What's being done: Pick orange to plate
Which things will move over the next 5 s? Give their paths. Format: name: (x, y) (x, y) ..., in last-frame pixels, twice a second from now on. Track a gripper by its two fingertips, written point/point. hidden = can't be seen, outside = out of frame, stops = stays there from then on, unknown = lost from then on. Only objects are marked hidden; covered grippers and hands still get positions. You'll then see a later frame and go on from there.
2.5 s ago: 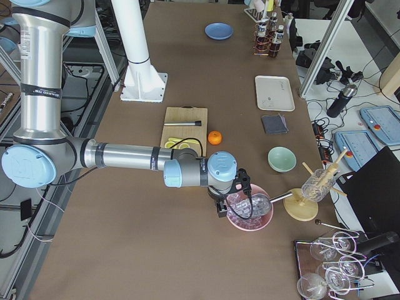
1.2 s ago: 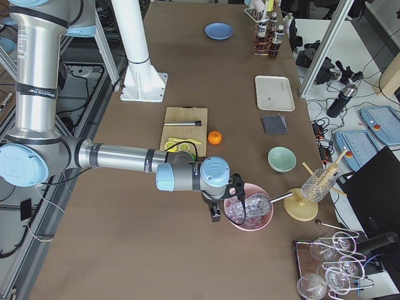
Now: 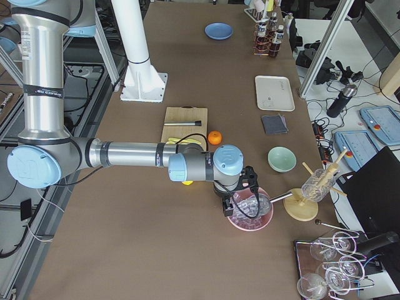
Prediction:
right gripper: (228, 216)/(227, 210) (229, 214)/(229, 209) (231, 213)/(230, 208) (231, 214)/(230, 208) (231, 213)/(230, 208) (230, 212)/(230, 206) (230, 211)/(229, 205) (230, 210)/(230, 204) (230, 209)/(230, 203) (231, 204)/(231, 198) (234, 179)/(233, 174)
left gripper: outside outside outside outside (213, 11)/(213, 9) (217, 18)/(217, 16) (222, 25)/(222, 22) (222, 25)/(222, 23) (221, 25)/(221, 23) (222, 26)/(222, 24) (224, 28)/(224, 26)

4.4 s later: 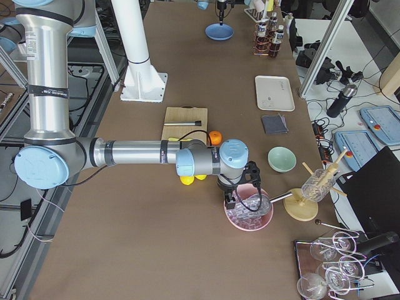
blue plate: (219, 31) (224, 32) (219, 51) (212, 71) (206, 83) (204, 85) stops
orange: (214, 137) hidden hidden hidden (214, 137) (214, 137) (214, 137) (214, 137) (214, 137) (215, 135) (212, 117)
right gripper: (231, 208)/(230, 202) (234, 183)/(233, 178) (230, 165)/(229, 160) (225, 148)/(224, 143) (221, 139)/(220, 134) (219, 140)/(218, 134) (218, 142)/(217, 135) (217, 144)/(217, 136) (217, 146)/(216, 137) (217, 142)/(217, 133) (213, 123)/(213, 115)
left gripper: (221, 26)/(221, 24) (224, 26)/(224, 24) (217, 43)/(217, 41) (209, 62)/(209, 60) (203, 74)/(203, 72) (201, 76)/(201, 73) (201, 77)/(201, 74) (202, 76)/(202, 73) (202, 75)/(202, 72) (203, 74)/(203, 71) (205, 68)/(205, 65)

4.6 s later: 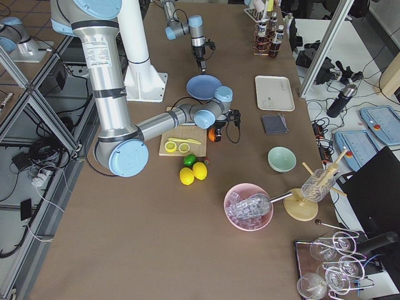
orange: (215, 134) (211, 114) (208, 95) (205, 85) (204, 86) stops
right gripper: (217, 141)/(217, 133) (213, 121)/(213, 113) (208, 100)/(208, 94) (205, 91)/(205, 84) (203, 91)/(204, 85) (201, 93)/(203, 86) (211, 112)/(212, 106) (221, 131)/(221, 126) (224, 168)/(223, 163) (222, 212)/(221, 206) (220, 226)/(219, 220)
left gripper: (203, 74)/(203, 71) (205, 67)/(205, 64) (207, 60)/(207, 57) (208, 57)/(208, 54) (208, 57)/(208, 54) (208, 57)/(208, 53) (212, 47)/(212, 44) (217, 37)/(217, 34) (220, 22)/(220, 20) (221, 6)/(221, 4) outside

